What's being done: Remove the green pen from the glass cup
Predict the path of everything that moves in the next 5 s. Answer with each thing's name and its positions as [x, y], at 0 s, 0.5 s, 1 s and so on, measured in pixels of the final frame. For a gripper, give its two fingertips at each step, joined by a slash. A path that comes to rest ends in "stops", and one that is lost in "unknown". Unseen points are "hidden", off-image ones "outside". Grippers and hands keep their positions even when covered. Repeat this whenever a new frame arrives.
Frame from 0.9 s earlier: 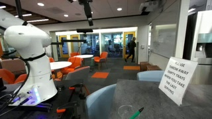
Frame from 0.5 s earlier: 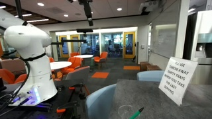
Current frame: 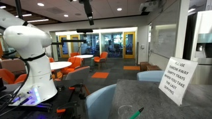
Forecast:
green pen: [133, 117] [133, 117] [133, 117] [133, 117] [133, 117] [133, 117] [133, 117] [133, 117] [137, 118] stops
gripper: [93, 25]/[93, 25] [104, 31]/[102, 31] [126, 57]/[120, 53] [133, 80]/[126, 72] [131, 96]/[124, 84] [132, 97]/[124, 84] [130, 102]/[125, 92] [128, 111]/[124, 100] [132, 114]/[129, 107] [134, 113]/[131, 105] [135, 117]/[133, 109]

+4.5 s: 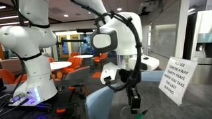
green pen: [137, 118] [137, 118] [137, 118] hidden hidden [132, 104] [127, 92] [122, 84] [125, 91] [128, 98] [128, 99]
gripper: [134, 114]/[131, 105] [135, 117]/[133, 109] outside/[131, 113] outside outside [138, 117]/[136, 115] [123, 95]/[122, 93] [124, 82]/[123, 81] [126, 92]/[124, 91] [135, 99]/[131, 96] [141, 90]/[130, 84]

